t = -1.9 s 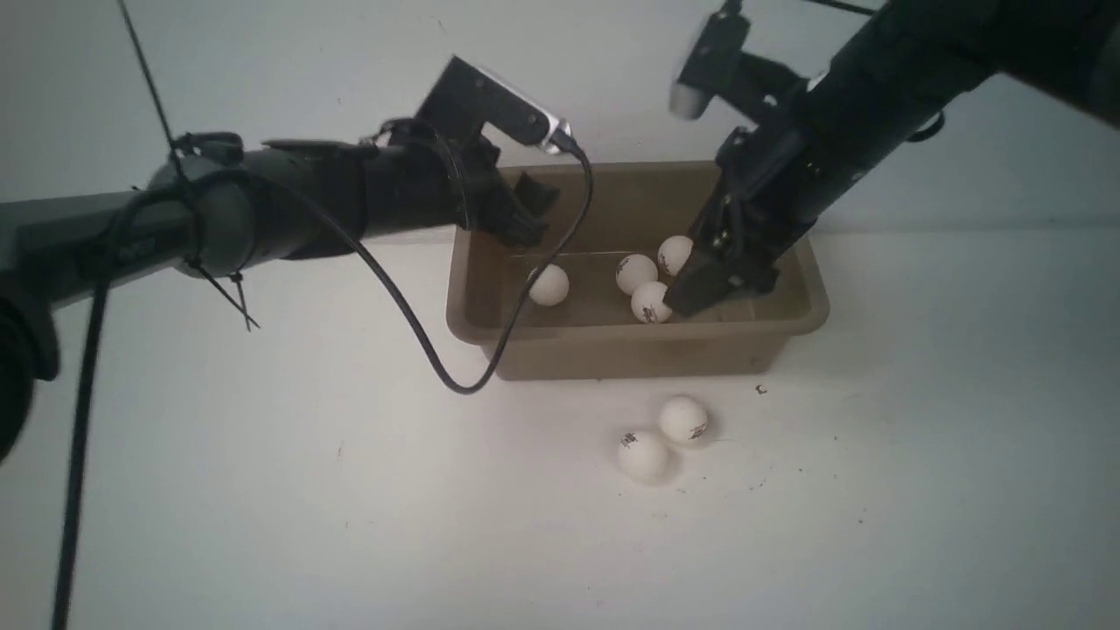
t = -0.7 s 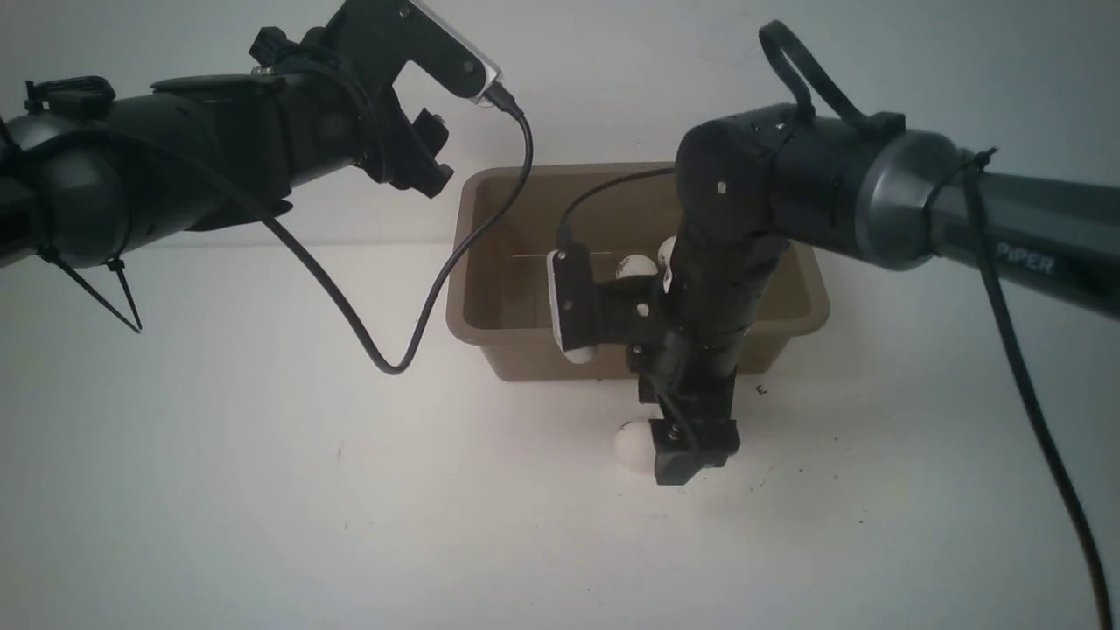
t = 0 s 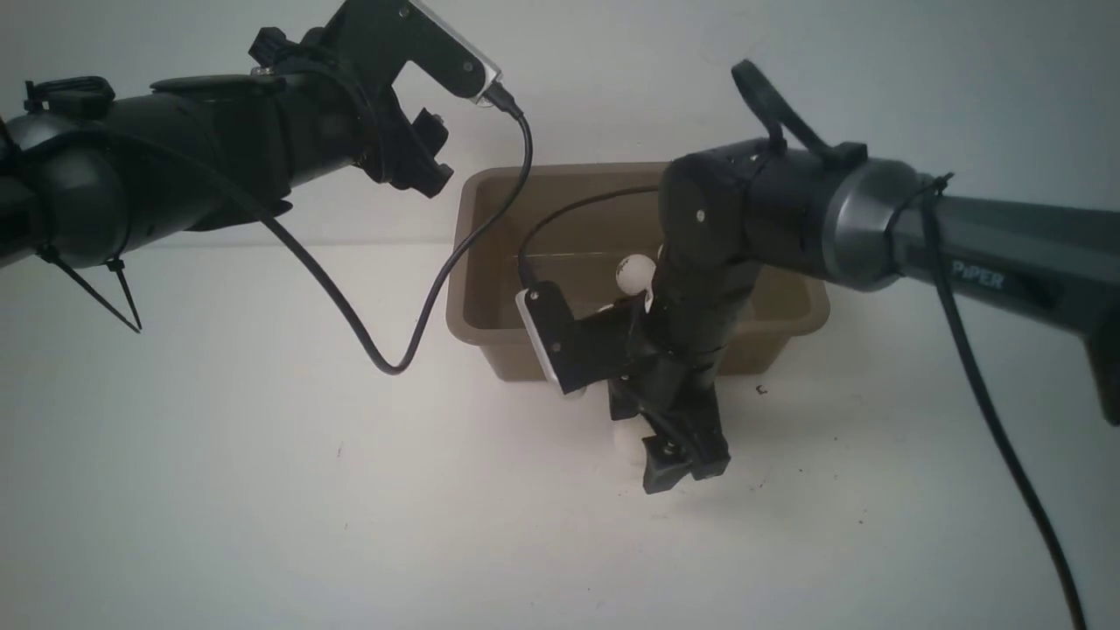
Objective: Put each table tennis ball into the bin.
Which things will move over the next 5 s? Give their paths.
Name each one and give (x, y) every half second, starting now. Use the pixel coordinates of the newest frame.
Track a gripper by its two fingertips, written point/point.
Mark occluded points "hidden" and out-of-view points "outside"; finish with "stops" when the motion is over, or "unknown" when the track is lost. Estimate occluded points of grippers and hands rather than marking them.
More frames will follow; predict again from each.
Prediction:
white table tennis ball: (639, 439) (637, 439) (640, 419) (588, 362) (572, 282) hidden hidden (537, 290) (520, 292) (532, 319) (532, 327)
white table tennis ball: (607, 322) (605, 319) hidden hidden (627, 290) (629, 290) (634, 289) (627, 292) (595, 304) (577, 313) (579, 315)
white table tennis ball: (637, 275) (637, 275) (641, 272) hidden (660, 263) hidden hidden (658, 264) (672, 264) stops
white table tennis ball: hidden hidden hidden (695, 259) (697, 261) (699, 263) (700, 264) (709, 261) (723, 256) stops
white table tennis ball: hidden (651, 311) (652, 304) (674, 292) (685, 290) (684, 292) (680, 291) (711, 290) (733, 294) stops
robot's left gripper: (373, 72)/(432, 120) (373, 72)/(432, 120) (373, 72)/(432, 120) (373, 71)/(431, 119) (364, 72)/(424, 116) (347, 83)/(407, 129) outside/(352, 44) outside outside outside outside
robot's right gripper: (653, 482)/(624, 421) (644, 473)/(616, 414) (650, 451)/(631, 411) (572, 460)/(540, 414) (592, 268)/(580, 219) (597, 276)/(588, 230) (616, 244)/(609, 195) (617, 238)/(607, 177) (618, 194)/(618, 122) (672, 148)/(700, 70) (664, 199)/(702, 136)

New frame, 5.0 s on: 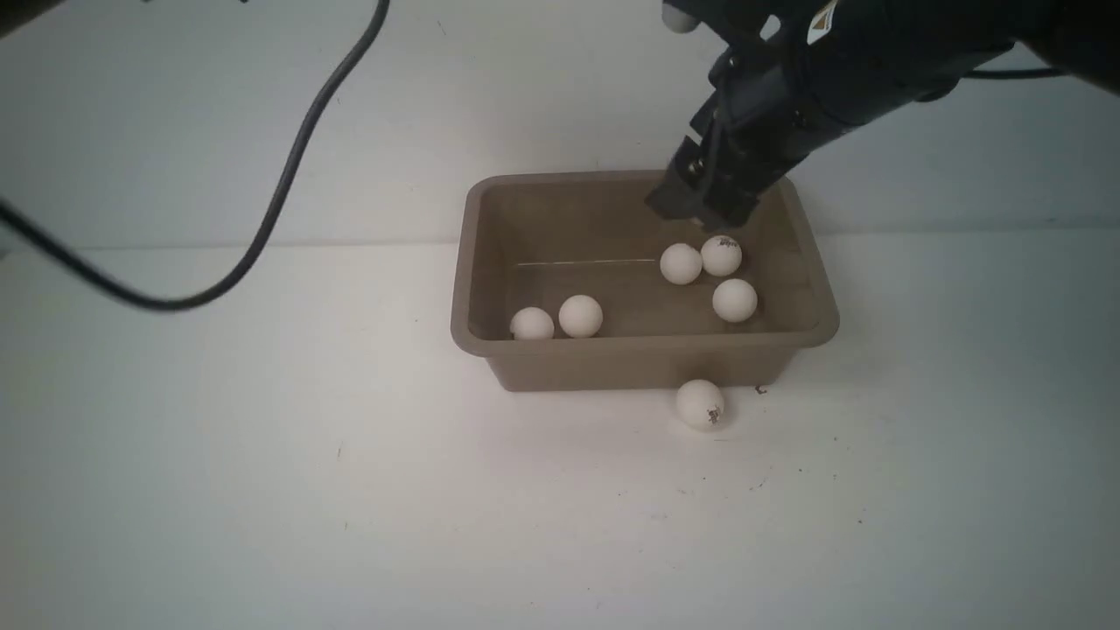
white table tennis ball: (700, 404) (700, 404) (700, 404) (700, 404) hidden hidden hidden hidden (693, 427) (704, 347) (703, 273)
robot's left gripper: outside outside outside/(260, 19) outside/(280, 26) stops
robot's right gripper: (664, 199)/(702, 136) (638, 209)/(686, 162) (651, 276)/(697, 230) (620, 266)/(674, 236) (656, 338)/(711, 309) (697, 412)/(750, 379) (681, 425)/(735, 398) (666, 420)/(722, 400) (677, 430)/(710, 420) (704, 424)/(736, 408) (711, 284)/(744, 263)

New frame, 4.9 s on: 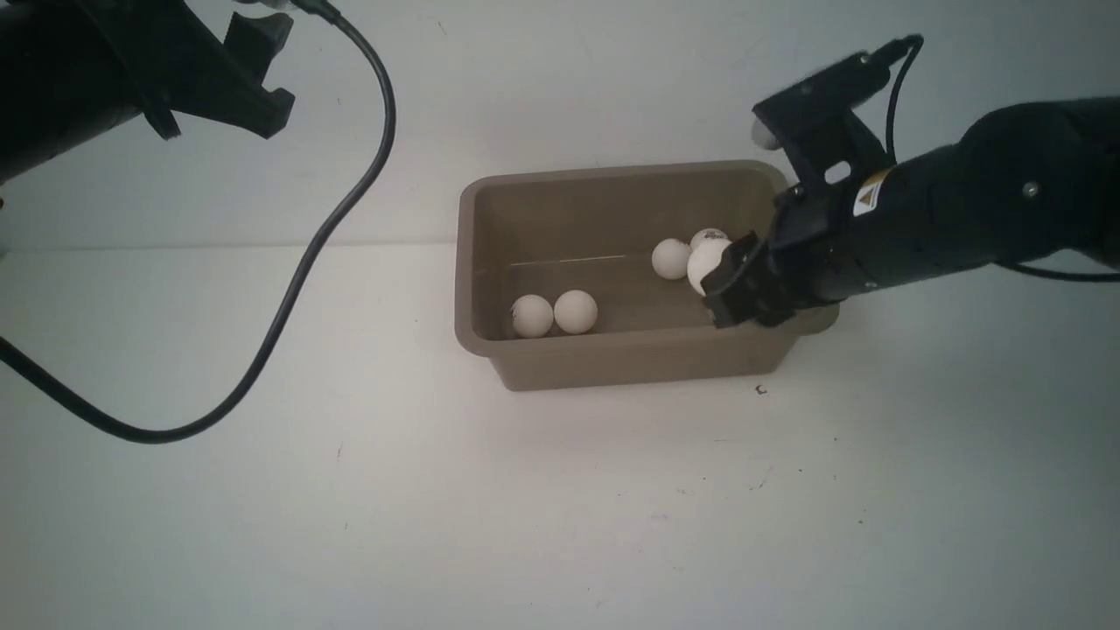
white table tennis ball: (716, 268) (651, 292) (520, 261) stops
robot's left gripper: outside/(279, 19) outside/(280, 19) outside/(295, 19) outside/(324, 22) outside/(325, 20) outside/(332, 19) outside/(343, 18) outside/(351, 18) outside/(359, 17) stops
robot's right gripper: (719, 292)/(753, 272) (708, 276)/(720, 268) (717, 133)/(767, 93) outside (1078, 68)/outside outside outside (1070, 543)/outside outside/(1087, 583) outside outside

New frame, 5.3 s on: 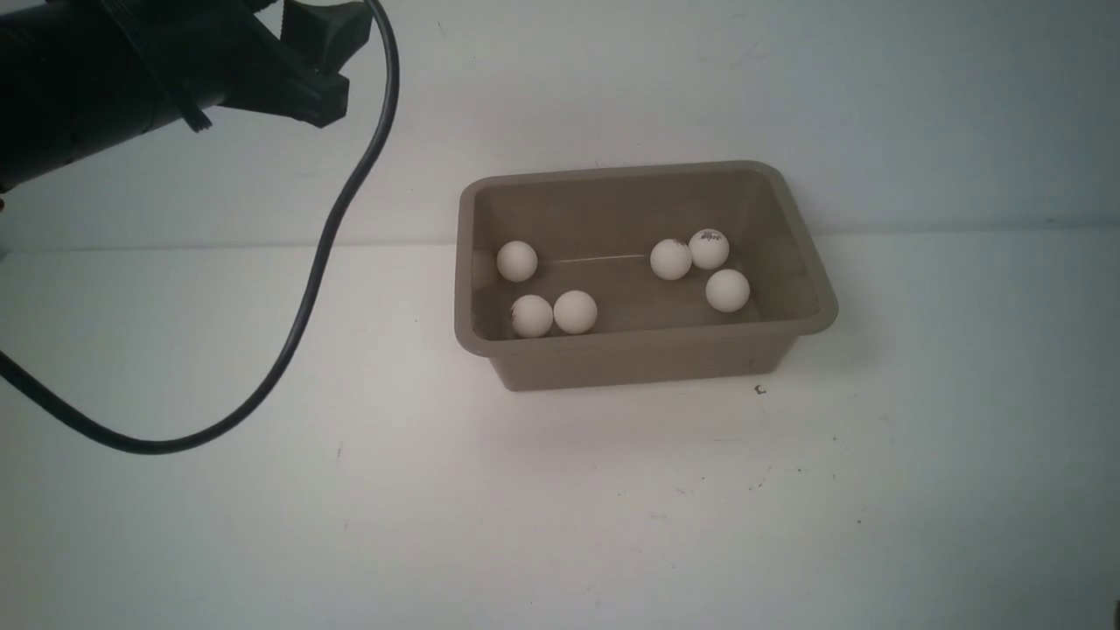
robot's left gripper: outside/(364, 17) outside/(365, 17) outside/(430, 34) (371, 7)/(434, 20) outside (227, 87)/(305, 79) (115, 192)/(207, 233) outside outside/(78, 624) outside outside

